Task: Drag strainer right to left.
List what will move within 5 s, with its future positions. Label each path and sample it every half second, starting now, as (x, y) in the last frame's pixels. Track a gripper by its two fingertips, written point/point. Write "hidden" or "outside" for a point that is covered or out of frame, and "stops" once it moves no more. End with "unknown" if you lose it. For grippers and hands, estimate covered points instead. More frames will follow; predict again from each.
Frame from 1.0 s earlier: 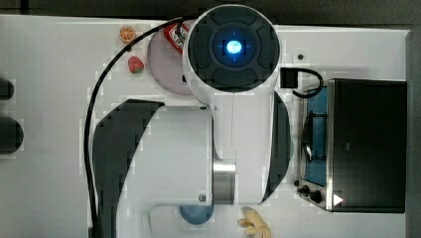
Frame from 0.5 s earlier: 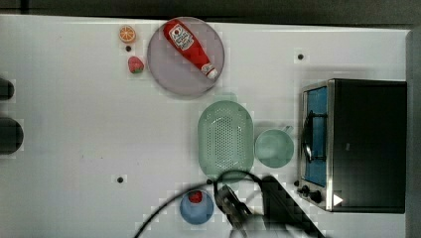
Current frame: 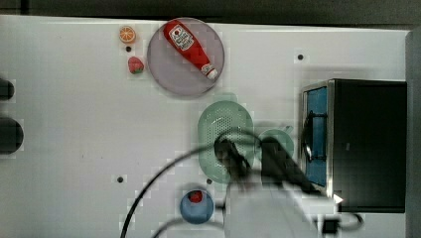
green oval strainer: (226, 141) (226, 141) (226, 141) (224, 141) (217, 141) (201, 142) (173, 147) (152, 146) (136, 141) (119, 135) (102, 135)
gripper: (258, 188)/(229, 151) (234, 161)/(219, 132) (225, 150)/(219, 123) (212, 150)/(207, 125) (200, 156)/(196, 130) (179, 153)/(176, 127) (150, 161)/(149, 134) (126, 160)/(126, 133) (108, 149)/(108, 122) (96, 143)/(98, 116) (86, 150)/(87, 124)

